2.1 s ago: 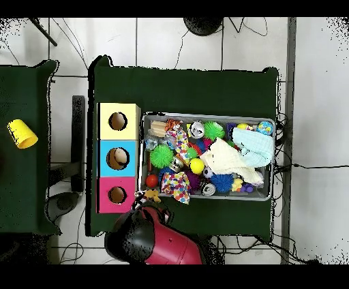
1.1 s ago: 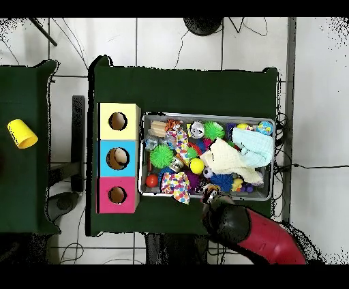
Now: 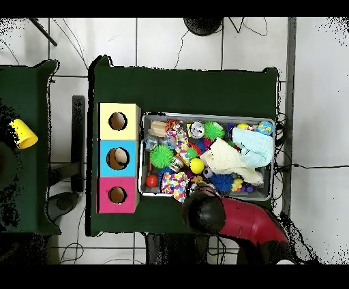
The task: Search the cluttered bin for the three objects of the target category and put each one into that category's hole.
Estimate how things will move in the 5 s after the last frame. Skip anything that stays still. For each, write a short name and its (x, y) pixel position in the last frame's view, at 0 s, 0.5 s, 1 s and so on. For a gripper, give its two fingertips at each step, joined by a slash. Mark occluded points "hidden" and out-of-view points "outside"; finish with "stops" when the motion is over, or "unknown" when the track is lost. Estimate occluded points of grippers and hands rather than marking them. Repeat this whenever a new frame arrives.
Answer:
small tan plush toy: (197, 181) (170, 188) (148, 199) (141, 207) (145, 212) (149, 218) (154, 214) (151, 220) (150, 215) (138, 211) (127, 204)
gripper: (207, 188)/(207, 188) (194, 185)/(194, 185) (161, 197)/(161, 197) (147, 208)/(147, 208) (149, 212)/(149, 212) (151, 221)/(151, 221) (160, 219)/(160, 219) (158, 221)/(158, 221) (157, 223)/(157, 223) (150, 217)/(150, 217) (136, 211)/(136, 211)

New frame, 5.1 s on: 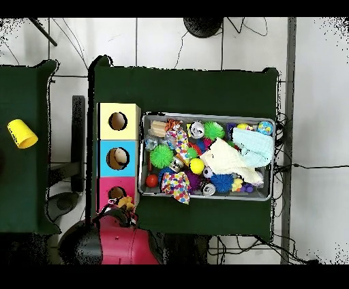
small tan plush toy: (125, 203) (123, 199) (125, 191) (125, 191) (124, 191) (116, 195) (116, 195) (117, 195) (117, 195) (117, 195) hidden
gripper: (130, 207)/(130, 207) (129, 202)/(129, 202) (132, 192)/(132, 192) (132, 193)/(132, 193) (130, 194)/(130, 194) (120, 198)/(120, 198) (119, 197)/(119, 197) (118, 195)/(119, 196) (117, 191)/(122, 196) (116, 194)/(122, 199) (119, 197)/(125, 203)

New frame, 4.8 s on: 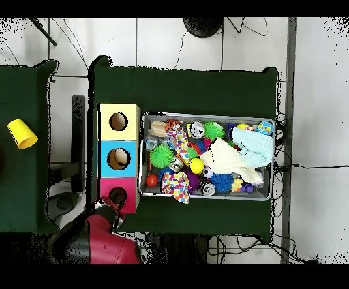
gripper: (118, 195)/(124, 201) (124, 199)/(131, 206) (153, 197)/(161, 205) (175, 198)/(182, 206) (177, 193)/(185, 201) (174, 191)/(182, 198) (171, 189)/(179, 196) (174, 188)/(182, 195) (177, 192)/(186, 198) (178, 190)/(186, 196) (179, 186)/(187, 192)

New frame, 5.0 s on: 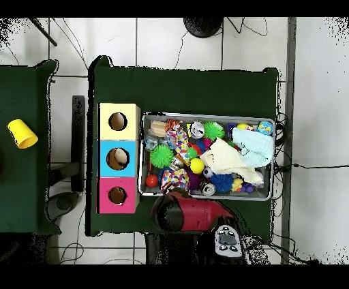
polka-dot cloth: (176, 182) (176, 180) (176, 178) (173, 176) (170, 173) (164, 169) (153, 167) (150, 168) (151, 170) (156, 166) (156, 167)
green spiky ball: (162, 156) (162, 156) (162, 156) (162, 156) (161, 155) (159, 153) stops
purple spiky ball: (191, 179) (191, 179) (191, 177) (190, 175) (188, 174) (182, 173) (174, 174) hidden hidden (179, 176) (179, 176)
gripper: (179, 186)/(187, 192) (181, 182)/(189, 188) (180, 179)/(187, 185) (174, 176)/(181, 182) (171, 173)/(177, 179) (166, 170)/(172, 176) (151, 168)/(158, 174) (150, 170)/(158, 176) (158, 174)/(167, 177) (170, 168)/(179, 172) (182, 162)/(191, 167)

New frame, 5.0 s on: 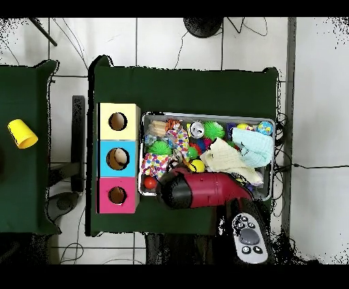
cream cloth: (229, 161) (229, 161) (229, 161) (229, 161) (229, 161) (229, 161) (229, 161) (226, 160) (220, 156) (214, 154) (211, 152)
light blue cloth: (254, 147) (254, 147) (254, 147) (254, 147) (254, 147) (254, 147) (254, 147) (254, 147) (252, 146) (249, 145) (246, 145)
red drink can: hidden hidden (206, 188) (206, 188) (206, 188) (206, 188) (206, 188) (206, 188) (199, 185) (195, 182) (193, 182)
gripper: (181, 163)/(191, 168) (202, 163)/(211, 169) (223, 176)/(231, 181) (218, 176)/(227, 181) (214, 172)/(223, 177) (214, 167)/(223, 171) (228, 163)/(237, 168) (245, 161)/(254, 167) (236, 160)/(243, 166) (228, 155)/(235, 161) (226, 156)/(227, 157)

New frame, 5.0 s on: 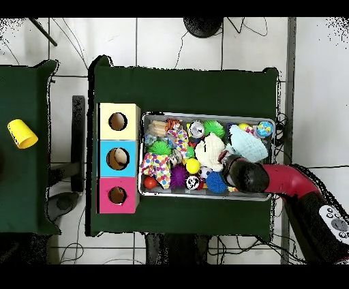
polka-dot cloth: (157, 168) (157, 168) (157, 168) (157, 168) (156, 168) (154, 168) (148, 168) stops
cream cloth: (211, 152) (210, 152) (207, 150) (198, 146) (186, 146) (177, 152) (165, 157) (159, 162) (162, 165) (164, 167) (165, 168)
light blue cloth: (246, 145) (245, 144) (243, 144) (234, 144) (221, 147) (203, 154) (188, 161) (184, 167) (184, 170) stops
silver-topped drink can: (196, 130) (196, 130) (196, 129) (191, 127) (185, 127) stops
gripper: (226, 156)/(226, 157) (224, 156)/(225, 156) (221, 154)/(221, 154) (209, 155)/(209, 155) (194, 159)/(194, 159) (177, 170)/(177, 170) (157, 178)/(157, 178) (151, 183)/(151, 183) (161, 186)/(161, 186) (162, 188)/(171, 194) (165, 188)/(174, 195)

